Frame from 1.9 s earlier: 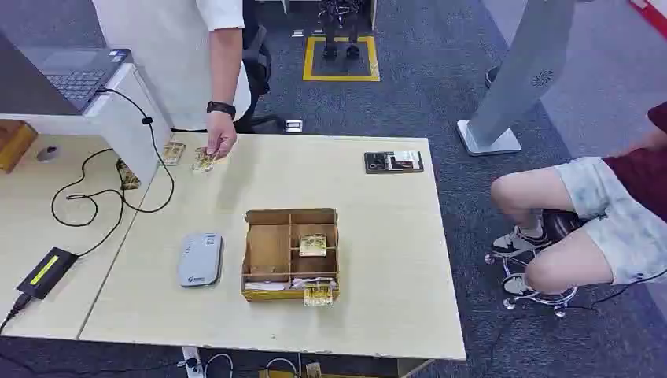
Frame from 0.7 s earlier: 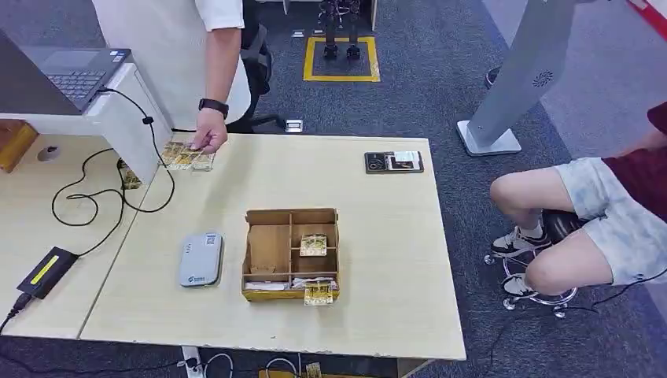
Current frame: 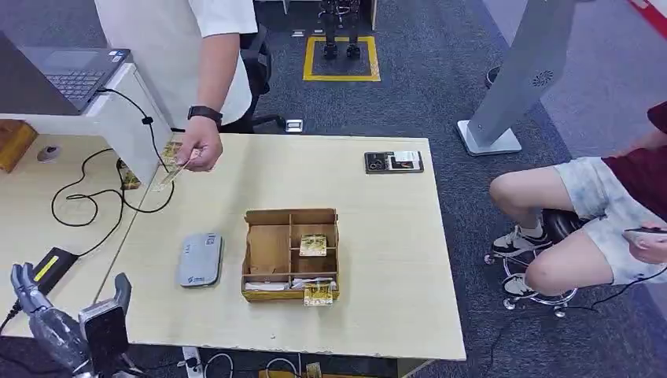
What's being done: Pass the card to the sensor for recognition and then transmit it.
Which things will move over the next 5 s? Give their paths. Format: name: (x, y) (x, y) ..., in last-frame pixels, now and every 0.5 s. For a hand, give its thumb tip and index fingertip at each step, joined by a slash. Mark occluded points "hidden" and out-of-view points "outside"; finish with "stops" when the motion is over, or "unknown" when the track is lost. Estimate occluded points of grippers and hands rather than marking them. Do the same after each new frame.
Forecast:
gold card: (174, 173) (145, 208) (160, 224) (173, 219) (166, 215) (173, 217) (179, 230) (182, 249) (188, 252) (196, 245) (205, 238)
white handheld controller: (646, 239) (606, 210) (597, 205) (599, 203) (601, 199) (591, 210) (580, 226) (571, 244) (573, 236) (583, 212) (592, 188)
human hand with wristwatch on the left: (179, 164)/(185, 167) (154, 189)/(159, 192) (165, 209)/(172, 208) (178, 204)/(186, 203) (176, 200)/(183, 200) (197, 192)/(202, 196) (214, 179)/(220, 188) (222, 163)/(233, 178) (224, 157)/(235, 174) (223, 159)/(232, 174) (221, 160)/(228, 174)
left robot hand: (122, 276)/(28, 265) (141, 264)/(51, 246) (167, 247)/(108, 207) (177, 233)/(120, 191) (168, 222)/(151, 206) (173, 222)/(171, 214) (177, 234)/(177, 225) (177, 252)/(179, 243) (183, 257)/(185, 246) (192, 251)/(194, 240) (202, 246)/(203, 234)
human hand on the right: (644, 226)/(633, 241) (601, 200)/(588, 210) (594, 194)/(579, 204) (596, 193)/(582, 203) (598, 191)/(584, 198) (593, 203)/(579, 212) (583, 219)/(569, 229) (572, 235)/(558, 245) (574, 228)/(559, 238) (584, 205)/(567, 217) (594, 182)/(576, 195)

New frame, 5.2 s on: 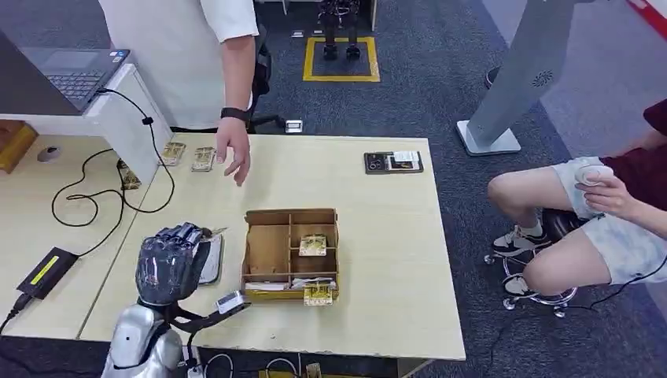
gold card: (208, 235) (211, 197) (213, 159) (205, 140) (181, 149) (170, 155) stops
white handheld controller: (596, 179) (591, 158) (586, 138) (594, 134) (622, 156) (652, 163) (661, 159) (656, 156) (636, 152) (616, 151) (602, 154)
human hand with wristwatch on the left: (221, 161)/(226, 174) (219, 150)/(220, 162) (217, 140)/(214, 150) (206, 135)/(204, 144) (182, 138)/(189, 148) (165, 150)/(169, 161) (157, 152)/(162, 164) (158, 151)/(165, 165) (182, 149)/(191, 162) (201, 151)/(211, 161) (194, 152)/(200, 161)
left robot hand: (205, 243)/(206, 232) (213, 215)/(200, 188) (221, 186)/(194, 144) (220, 172)/(179, 122) (206, 180)/(149, 133) (218, 204)/(162, 154) (259, 266)/(223, 208) (287, 320)/(275, 260) (306, 334)/(316, 279) (325, 327)/(346, 275) (336, 318)/(361, 267)
human hand on the right: (598, 173)/(579, 186) (592, 152)/(574, 165) (586, 132)/(569, 143) (594, 127)/(577, 138) (623, 147)/(603, 157) (653, 154)/(634, 164) (663, 151)/(649, 159) (656, 147)/(641, 155) (634, 145)/(617, 153) (614, 145)/(599, 152) (602, 148)/(587, 154)

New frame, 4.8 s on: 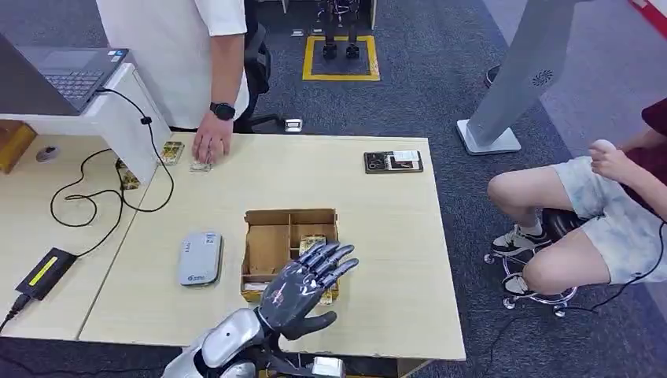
gold card: (318, 293) hidden hidden hidden (318, 293) (318, 293) (318, 293) (318, 292) (317, 286) hidden (302, 257)
white handheld controller: (606, 152) (596, 157) (587, 162) (582, 166) (578, 168) (576, 168) (572, 172) (570, 173) (574, 170) (575, 164) (577, 137)
left robot hand: (335, 315)/(356, 262) (338, 323)/(367, 274) (335, 321)/(365, 272) (333, 316)/(355, 264) (330, 309)/(340, 253) (329, 309)/(341, 256) (330, 315)/(343, 261) (325, 313)/(338, 269) (321, 291)/(327, 279) (317, 279)/(319, 271) (308, 259)/(309, 249)
human hand on the right: (604, 146)/(590, 152) (597, 151)/(583, 157) (587, 156)/(572, 160) (581, 159)/(566, 163) (577, 162)/(562, 166) (576, 162)/(560, 166) (572, 165)/(556, 171) (570, 166)/(555, 172) (574, 164)/(560, 168) (575, 157)/(562, 163) (578, 132)/(562, 138)

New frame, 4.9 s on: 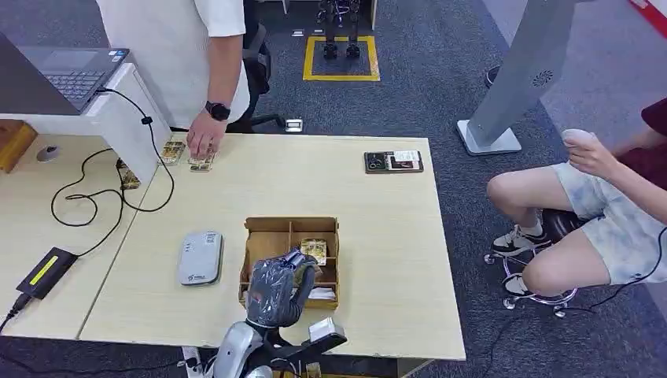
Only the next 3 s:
gold card: (305, 267) (289, 216) (275, 175) hidden hidden hidden (205, 157)
white handheld controller: (580, 141) (565, 121) (555, 104) (564, 101) (588, 130) (615, 167) (632, 189)
human hand with wristwatch on the left: (189, 145)/(194, 157) (238, 158)/(258, 178) (276, 167)/(303, 190) (267, 155)/(277, 166) (243, 154)/(250, 163) (214, 156)/(222, 164) (197, 158)/(205, 165)
left robot hand: (312, 269)/(313, 260) (292, 216)/(292, 204) (277, 171)/(274, 152) (281, 159)/(267, 116) (265, 176)/(241, 127) (244, 201)/(209, 149) (231, 216)/(191, 163)
human hand on the right: (580, 136)/(565, 142) (566, 115)/(550, 121) (556, 98)/(539, 104) (565, 95)/(548, 101) (589, 123)/(571, 129) (616, 158)/(598, 166) (633, 180)/(615, 188)

